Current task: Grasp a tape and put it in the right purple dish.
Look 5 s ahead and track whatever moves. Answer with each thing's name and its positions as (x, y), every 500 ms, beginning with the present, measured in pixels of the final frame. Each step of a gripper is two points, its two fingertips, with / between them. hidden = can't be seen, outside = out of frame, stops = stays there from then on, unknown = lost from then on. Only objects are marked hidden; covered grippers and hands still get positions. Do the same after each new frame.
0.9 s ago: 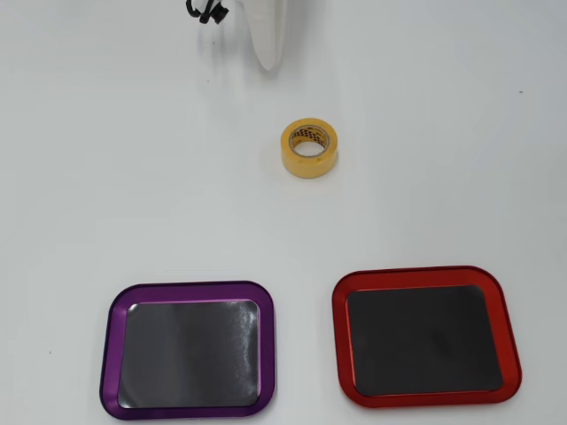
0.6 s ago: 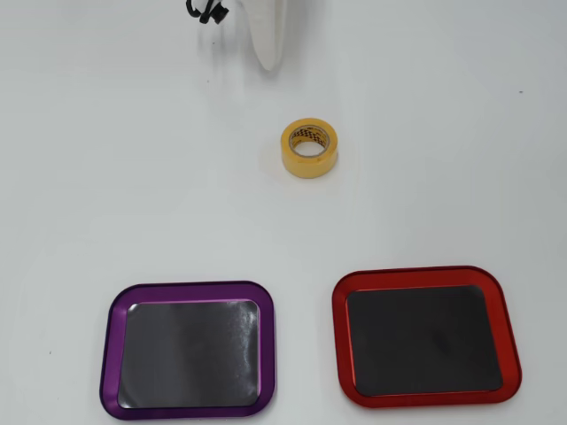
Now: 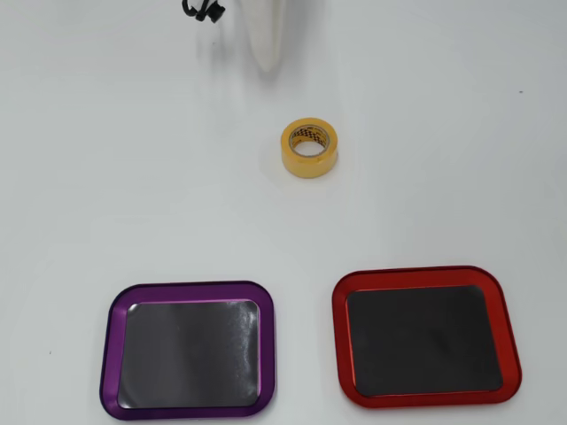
yellow tape roll: (309, 148) (309, 148) (309, 148) (309, 148) (311, 126) (314, 99) (317, 73) (256, 69) (232, 175) (225, 233) (207, 300)
gripper: (261, 53)/(261, 53) (264, 56)/(265, 57) (302, 71)/(309, 80) (309, 105)/(320, 120) (310, 125)/(322, 141) (310, 125)/(310, 126) (308, 63)/(308, 63) (247, 72)/(247, 71) (228, 175)/(228, 176) (222, 252)/(222, 252) (221, 257)/(221, 263)

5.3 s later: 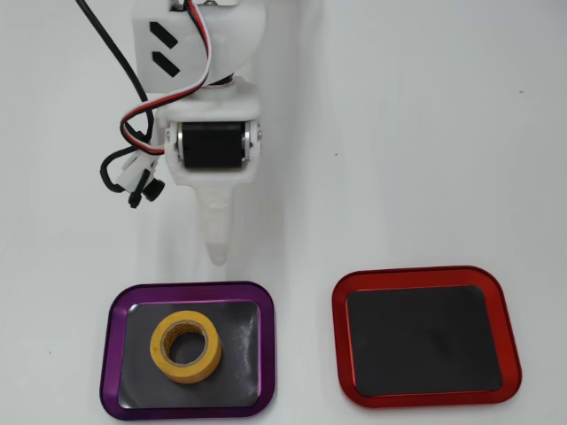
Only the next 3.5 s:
gripper: (220, 246)/(220, 255) (216, 124)/(210, 140) (231, 22)/(220, 28) (247, 47)/(238, 49) (257, 59)/(252, 65) (260, 61)/(260, 61) stops

